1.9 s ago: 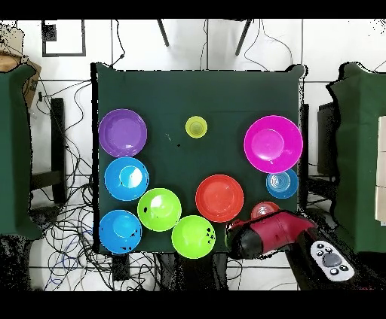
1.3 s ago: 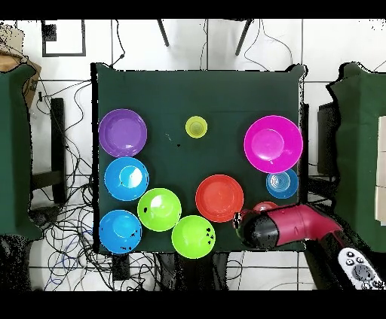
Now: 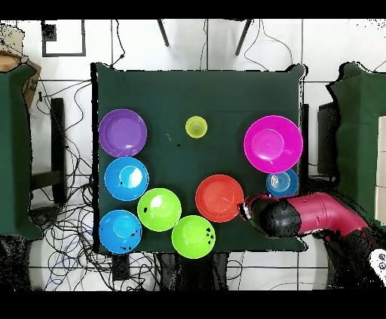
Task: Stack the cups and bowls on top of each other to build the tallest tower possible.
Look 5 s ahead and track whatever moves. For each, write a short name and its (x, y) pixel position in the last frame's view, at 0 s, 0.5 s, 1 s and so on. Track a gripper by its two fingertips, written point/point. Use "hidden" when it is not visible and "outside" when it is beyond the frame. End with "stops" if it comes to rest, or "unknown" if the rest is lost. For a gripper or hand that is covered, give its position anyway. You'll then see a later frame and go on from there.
red translucent cup: hidden hidden hidden hidden (266, 216) (264, 216) (256, 224) (252, 230) (251, 229) (251, 226) (251, 222)
gripper: (245, 204)/(256, 198) (240, 205)/(251, 200) (243, 203)/(253, 197) (244, 202)/(254, 195) (244, 211)/(253, 205) (240, 228)/(249, 222) (237, 240)/(246, 235) (238, 244)/(247, 238) (239, 246)/(248, 240) (242, 243)/(251, 237) (245, 236)/(254, 230)

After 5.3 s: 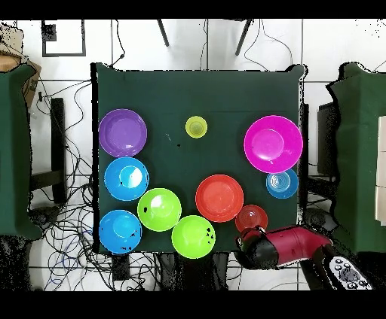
red translucent cup: (252, 220) (252, 220) (252, 220) (252, 220) (251, 222) (249, 225) (249, 225) (249, 225) (252, 223) (255, 219) (265, 218)
gripper: (243, 235)/(253, 230) (242, 236)/(252, 230) (243, 236)/(252, 231) (239, 233)/(248, 228) (230, 233)/(239, 228) (232, 232)/(236, 230) (235, 230)/(235, 230) (235, 231)/(235, 231) (236, 229)/(236, 229) (241, 227)/(241, 227) (249, 224)/(249, 224)

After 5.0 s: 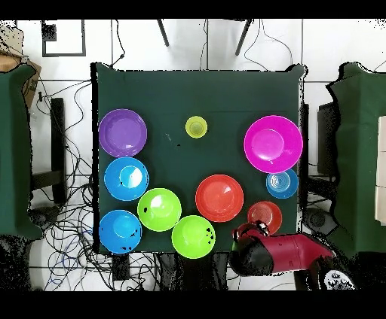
red translucent cup: (265, 218) (276, 217) (277, 209) (258, 200) (247, 190) (241, 179) (234, 166) (222, 160) (208, 158) hidden hidden
gripper: (250, 224)/(250, 224) (259, 217)/(259, 217) (259, 205)/(259, 205) (239, 199)/(239, 199) (230, 190)/(230, 190) (225, 180)/(225, 180) (219, 166)/(219, 166) (206, 157)/(206, 157) (197, 152)/(197, 152) (197, 155)/(197, 155) (203, 150)/(203, 150)

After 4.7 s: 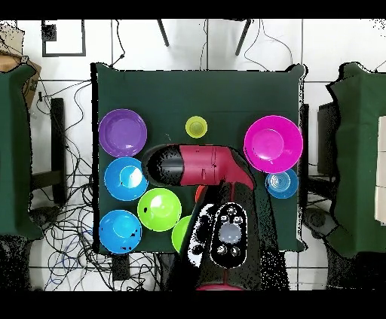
gripper: (197, 155)/(197, 155) (205, 147)/(205, 147) (210, 132)/(210, 132) (210, 124)/(210, 124) (207, 126)/(207, 126) (204, 119)/(204, 119) (204, 114)/(204, 114) (202, 114)/(202, 114) (196, 109)/(196, 109) (191, 105)/(191, 105) (191, 105)/(191, 105)

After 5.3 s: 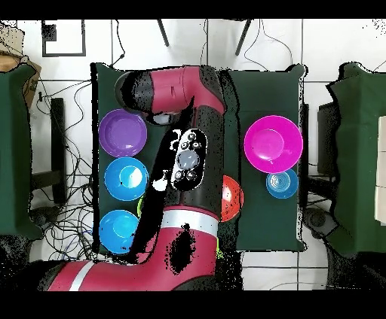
gripper: (192, 108)/(192, 108) (191, 109)/(191, 109) (183, 105)/(183, 105) (178, 100)/(178, 100) (180, 99)/(180, 99) (182, 99)/(182, 99) (182, 99)/(182, 99) (182, 101)/(182, 101) (187, 104)/(187, 104) stops

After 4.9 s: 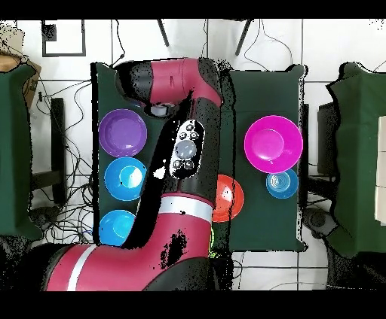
gripper: (189, 104)/(189, 104) (187, 106)/(187, 106) (185, 110)/(185, 110) (183, 110)/(183, 110) (183, 110)/(183, 110) (182, 109)/(182, 109) (182, 104)/(182, 104) (182, 102)/(182, 102) (183, 103)/(183, 103) (184, 110)/(184, 110) (185, 114)/(185, 114)

